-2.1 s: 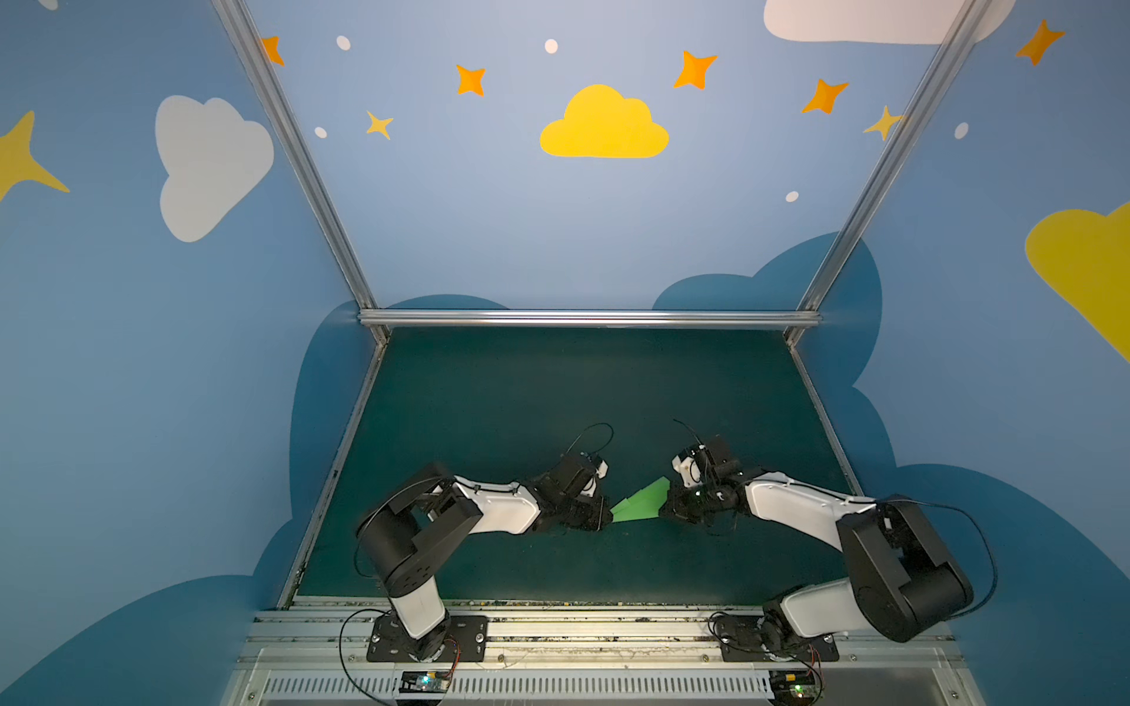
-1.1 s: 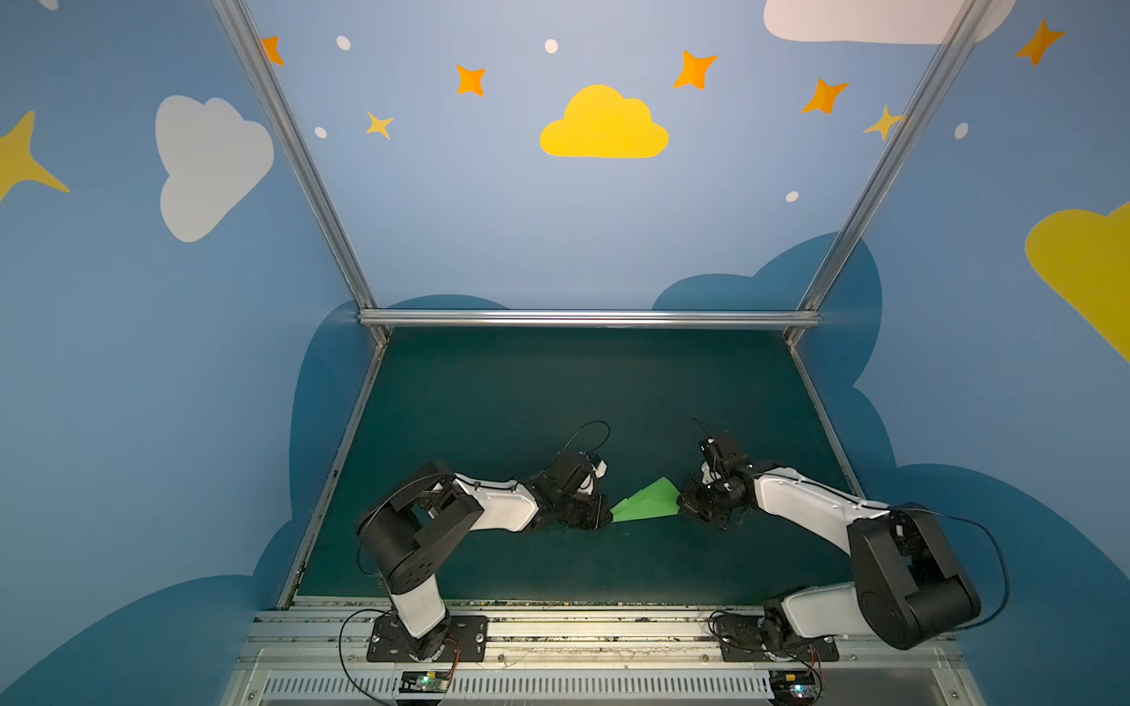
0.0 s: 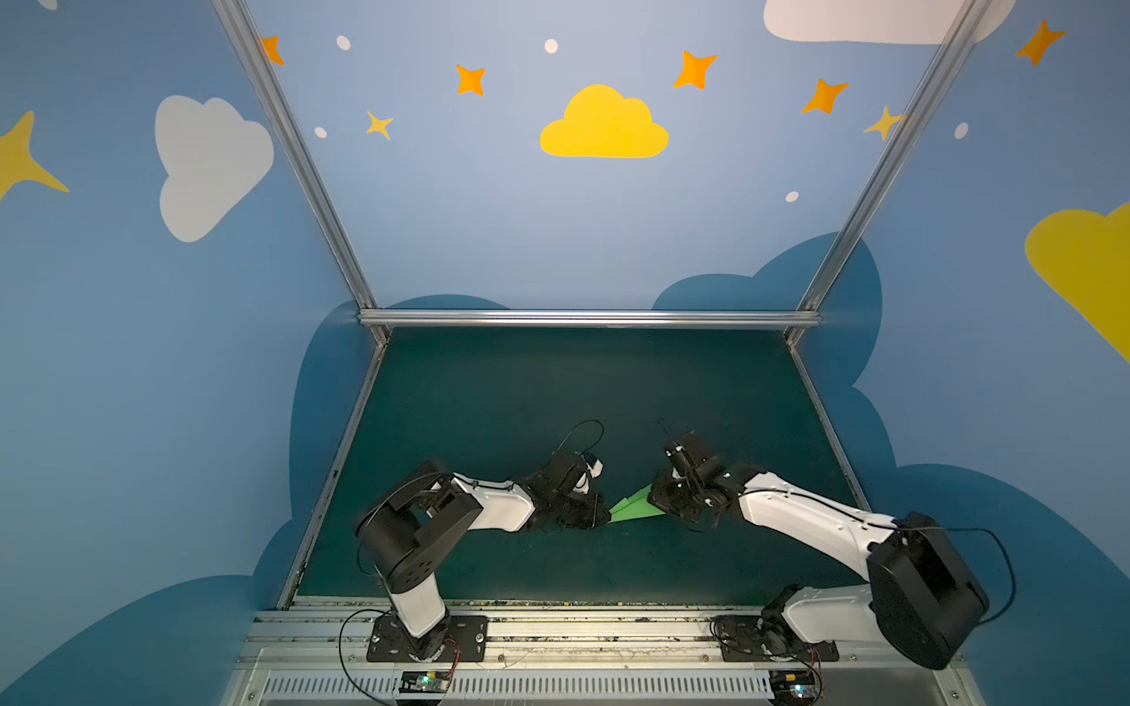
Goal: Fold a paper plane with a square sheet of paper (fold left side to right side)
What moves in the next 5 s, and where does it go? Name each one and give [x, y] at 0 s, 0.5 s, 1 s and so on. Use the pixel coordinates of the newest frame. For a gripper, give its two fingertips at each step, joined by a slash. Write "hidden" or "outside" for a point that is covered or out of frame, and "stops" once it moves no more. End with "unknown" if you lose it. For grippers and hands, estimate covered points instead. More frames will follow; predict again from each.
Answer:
left gripper: [609, 519]/[609, 514] [606, 519]/[606, 514] [588, 522]/[588, 517] [602, 520]/[604, 514] [610, 522]/[610, 517] [606, 523]/[606, 517] [600, 524]/[600, 519] [579, 521]/[579, 515] [589, 516]/[589, 511] [594, 519]/[594, 514] [597, 522]/[597, 517]
right gripper: [652, 503]/[652, 498] [634, 508]/[634, 503] [634, 510]/[634, 505] [634, 510]/[634, 505] [634, 510]/[634, 505] [634, 510]/[634, 505] [634, 510]/[634, 505] [634, 510]/[634, 505] [632, 510]/[632, 505] [622, 510]/[622, 505] [613, 510]/[613, 505]

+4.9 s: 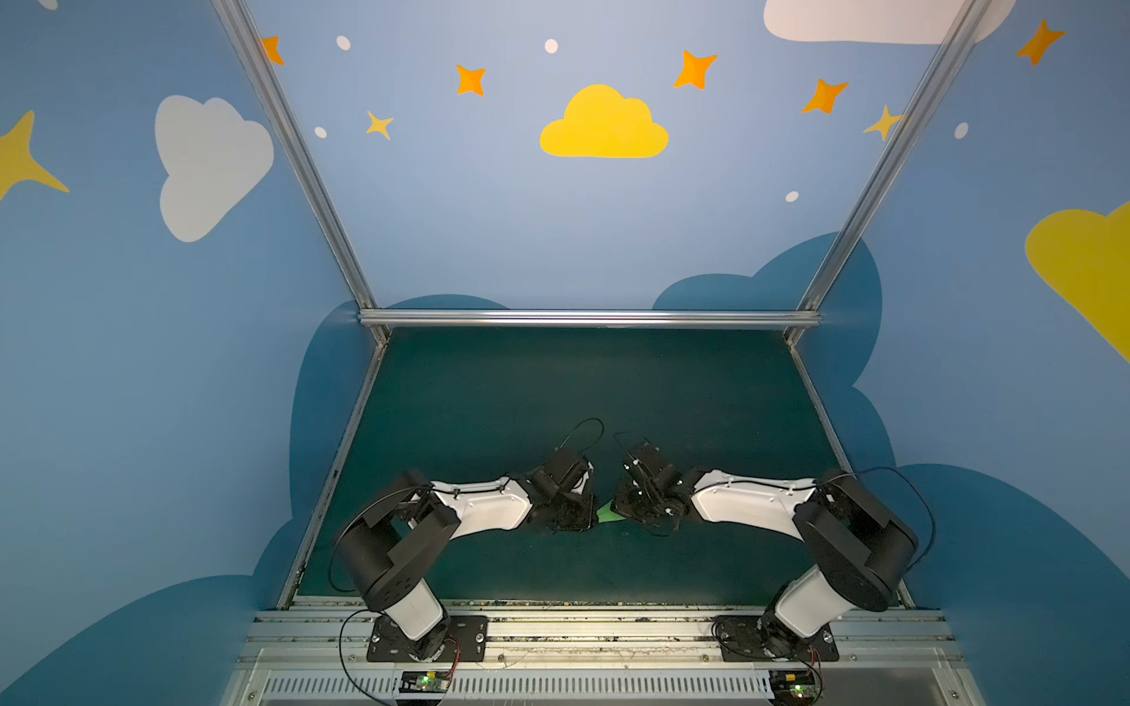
left gripper: [597, 522]/[597, 517] [598, 522]/[598, 517] [599, 522]/[599, 517] [599, 522]/[599, 517] [597, 507]/[597, 502] [598, 488]/[598, 482] [614, 517]/[615, 511] [622, 525]/[624, 517] [618, 477]/[624, 467] [634, 481]/[639, 474] [634, 483]/[636, 478]
right gripper: [613, 510]/[613, 505] [614, 510]/[614, 505] [621, 515]/[621, 510] [661, 522]/[661, 516] [690, 527]/[690, 520] [680, 521]/[680, 516] [668, 497]/[668, 491] [664, 482]/[664, 477] [672, 498]/[672, 492] stops

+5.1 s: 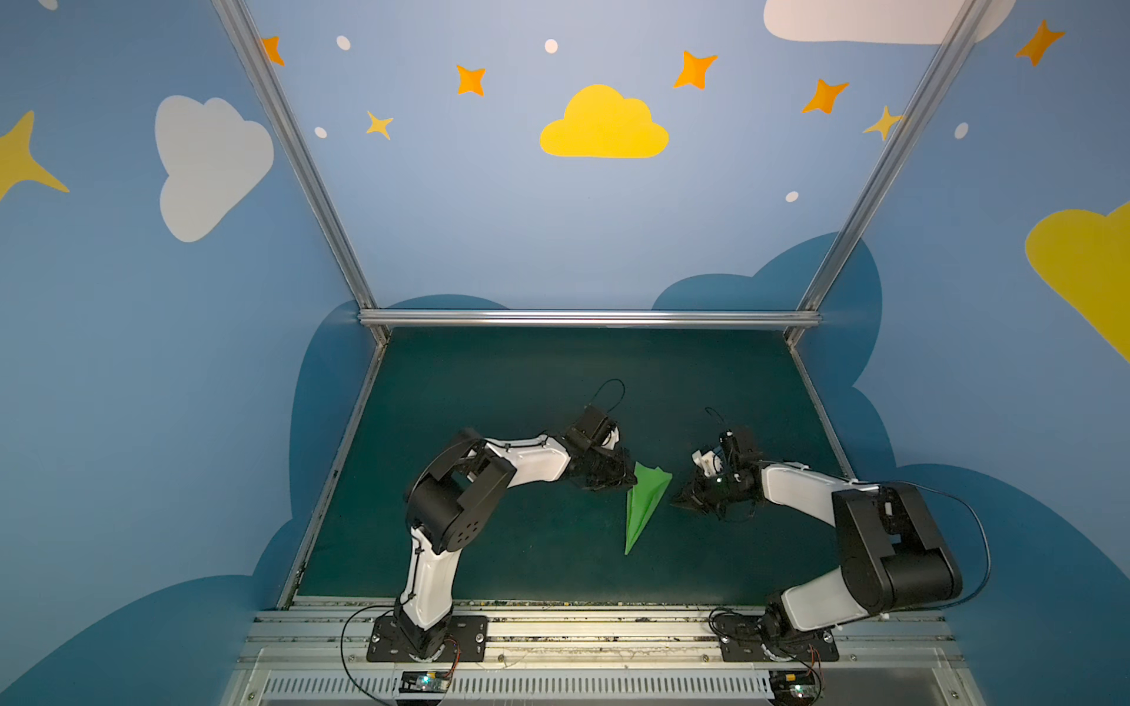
green folded paper: [644, 498] [594, 476] [580, 488] [579, 491] [579, 489] [581, 489] [590, 486] stops
left gripper: [634, 484]/[636, 478] [596, 466]/[600, 465] [584, 482]/[589, 482] [583, 497]/[589, 498] [583, 507]/[590, 508] [584, 504]/[592, 506] [590, 489]/[601, 491] [578, 464]/[605, 464] [529, 452]/[559, 438] [464, 446]/[494, 431] [446, 451]/[465, 436]
right gripper: [671, 505]/[671, 499] [661, 518]/[661, 513] [647, 521]/[647, 515] [643, 521]/[643, 515] [641, 520]/[641, 515] [641, 519]/[641, 514] [643, 519]/[644, 513] [647, 514]/[650, 505] [659, 488]/[669, 469] [717, 457]/[728, 431] [728, 446]/[736, 427]

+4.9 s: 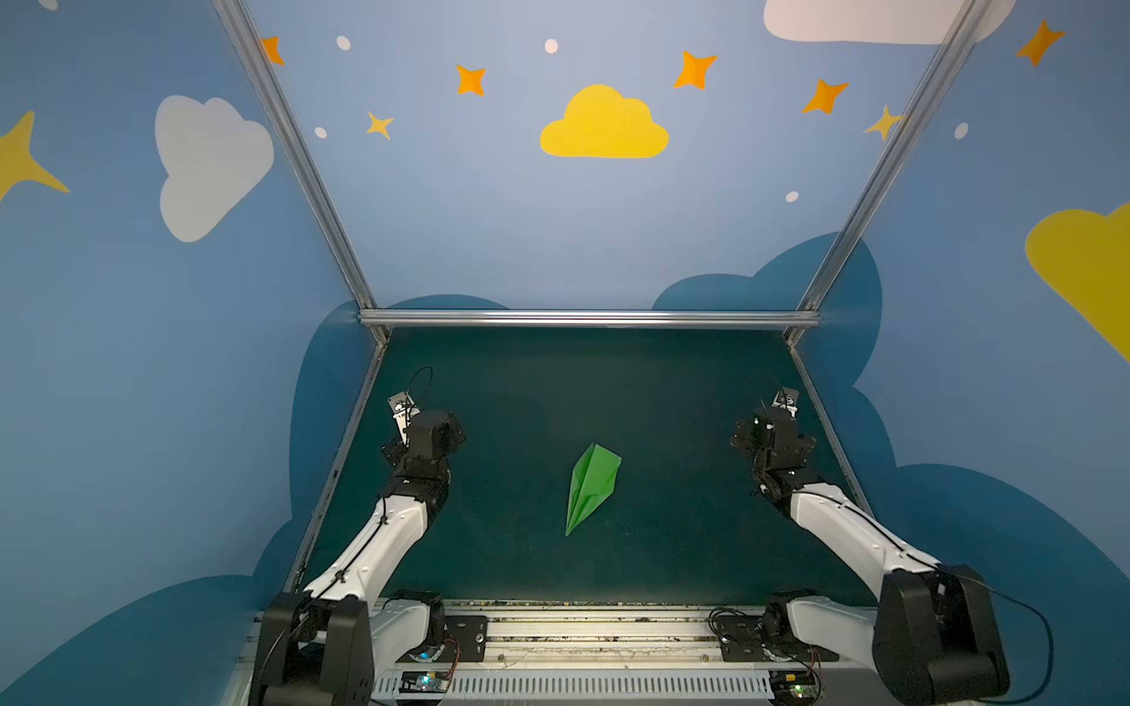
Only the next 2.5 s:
left gripper: [441, 452]/[463, 436] [463, 450]/[473, 436] [475, 457]/[477, 439] stops

